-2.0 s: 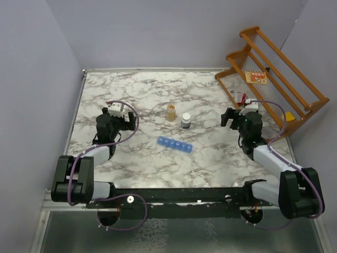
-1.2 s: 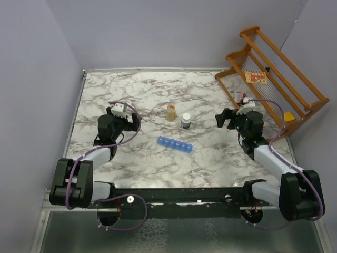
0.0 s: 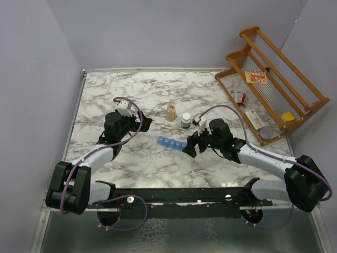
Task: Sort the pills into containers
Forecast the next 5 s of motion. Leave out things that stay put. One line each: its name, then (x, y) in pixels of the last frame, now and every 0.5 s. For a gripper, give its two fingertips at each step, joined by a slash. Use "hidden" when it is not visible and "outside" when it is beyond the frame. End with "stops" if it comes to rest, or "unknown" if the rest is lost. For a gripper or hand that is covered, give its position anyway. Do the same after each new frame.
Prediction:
blue weekly pill organizer: (175, 144) (175, 144) (175, 144) (175, 144) (175, 144) (175, 144) (175, 144) (174, 144) (171, 141) (170, 133) (169, 125)
robot's left gripper: (137, 117)/(152, 119) (137, 116)/(152, 119) (137, 116)/(151, 118) (137, 114)/(151, 117) (137, 114)/(151, 117) (137, 114)/(151, 117) (137, 115)/(151, 117) (137, 114)/(151, 116) (136, 114)/(151, 116) (143, 113)/(154, 115) (146, 108)/(156, 110)
robot's right gripper: (183, 150)/(192, 139) (179, 147)/(190, 137) (181, 153)/(193, 143) (182, 155)/(194, 145) (182, 153)/(193, 143) (184, 154)/(192, 146) (184, 154)/(193, 145) (186, 151)/(190, 148) (183, 151)/(187, 146) (183, 143)/(188, 138) (184, 137)/(189, 132)

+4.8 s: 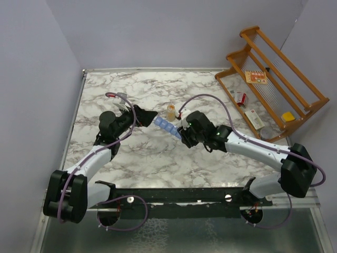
blue weekly pill organizer: (170, 128) (168, 121) (166, 118) stops
robot's left gripper: (145, 109)/(157, 112) (147, 108)/(157, 109) (153, 107)/(159, 109) (156, 108)/(160, 109) (158, 108)/(159, 109) (158, 108)/(160, 109) (157, 108)/(159, 109) stops
robot's right gripper: (183, 140)/(189, 135) (182, 132)/(187, 127) (178, 131)/(183, 126) (177, 132)/(182, 127) (177, 133)/(182, 128) (180, 133)/(187, 127) (181, 137)/(190, 127) (177, 137)/(186, 127) (181, 130)/(186, 125) (183, 127)/(185, 125) (183, 125)/(190, 119)

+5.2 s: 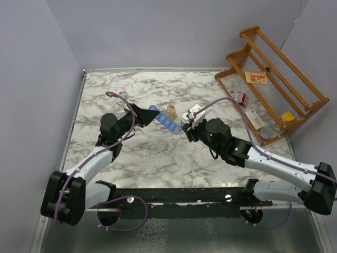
blue weekly pill organizer: (165, 120) (165, 120) (165, 120) (166, 122) (168, 126) (169, 136) (169, 146) (170, 149) stops
robot's left gripper: (157, 110)/(158, 111) (157, 110)/(158, 111) (157, 111)/(158, 111) (157, 112)/(159, 112) (154, 120)/(159, 121) (136, 115)/(150, 116) (135, 116)/(149, 116) (136, 116)/(149, 116) (136, 117)/(150, 117) (142, 109)/(156, 110) (144, 105)/(157, 106)
robot's right gripper: (182, 126)/(189, 120) (179, 131)/(185, 124) (180, 129)/(181, 128) (181, 131)/(182, 130) (184, 136)/(185, 135) (185, 144)/(186, 143) (184, 152)/(185, 151) (184, 152)/(185, 150) (181, 146)/(187, 140) (178, 118)/(195, 110) (187, 108)/(202, 102)

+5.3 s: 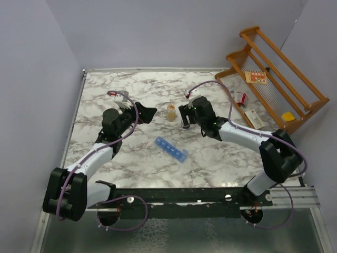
white-capped pill bottle: (186, 121) (186, 121) (186, 120) (186, 116) (186, 113) (183, 122) (181, 127) (180, 126) (179, 124) (178, 122) (178, 121)
robot's left gripper: (144, 107)/(156, 108) (144, 107)/(156, 109) (144, 108)/(156, 109) (148, 110)/(159, 113) (163, 117)/(168, 129) (169, 122)/(170, 133) (177, 127)/(177, 137) (181, 125)/(181, 135) (182, 124)/(183, 135) (182, 124)/(183, 133) (182, 123)/(183, 132)
robot's right gripper: (183, 115)/(196, 109) (183, 118)/(193, 113) (183, 117)/(189, 114) (184, 116)/(190, 113) (186, 109)/(192, 104) (183, 120)/(187, 114) (181, 123)/(184, 117) (180, 123)/(183, 117) (179, 122)/(182, 115) stops

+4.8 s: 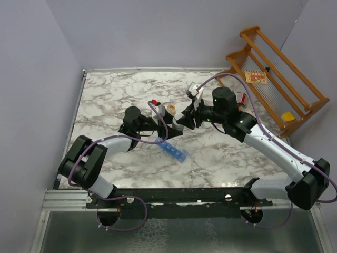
white-capped pill bottle: (178, 122) (178, 120) (179, 120) (177, 116) (176, 114) (175, 112) (173, 110) (172, 111) stops
robot's left gripper: (182, 123)/(183, 132) (183, 120)/(184, 130) (184, 122)/(184, 129) (180, 116)/(182, 124) (179, 115)/(182, 123) (178, 113)/(182, 121) (174, 110)/(179, 118) (173, 108)/(179, 116) stops
robot's right gripper: (178, 120)/(182, 113) (178, 117)/(181, 111) (178, 118)/(182, 112) (177, 113)/(181, 107) (173, 113)/(182, 100) (178, 101)/(190, 93) (174, 104)/(186, 97) (167, 107)/(180, 101) (169, 105)/(179, 100) (168, 106)/(178, 101) (169, 105)/(176, 101)

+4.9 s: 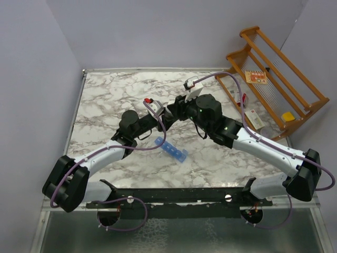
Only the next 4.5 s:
white-capped pill bottle: (170, 112) (170, 112) (177, 115) (180, 127) (181, 127) (181, 126) stops
robot's left gripper: (172, 109)/(178, 117) (173, 109)/(178, 117) (179, 113)/(183, 123) (185, 125)/(185, 137) (187, 126)/(186, 137) (187, 126)/(187, 137) (189, 125)/(186, 140) (189, 126)/(187, 137) stops
robot's right gripper: (169, 105)/(176, 102) (170, 105)/(177, 101) (176, 112)/(182, 106) (182, 128)/(186, 119) (179, 127)/(182, 118) (179, 125)/(183, 116) (178, 124)/(182, 115) stops

